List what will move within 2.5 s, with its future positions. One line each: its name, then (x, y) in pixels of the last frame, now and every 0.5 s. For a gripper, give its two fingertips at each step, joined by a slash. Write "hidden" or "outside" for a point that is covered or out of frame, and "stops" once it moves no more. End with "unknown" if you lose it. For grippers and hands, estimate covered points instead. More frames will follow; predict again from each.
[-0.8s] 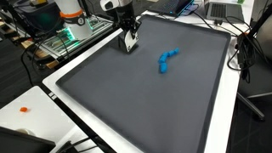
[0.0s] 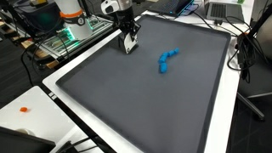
gripper: (133, 40)/(133, 40) (132, 41)/(133, 41) (132, 41)/(133, 41) (128, 41)/(135, 43) (121, 36)/(136, 38) (117, 21)/(135, 21)

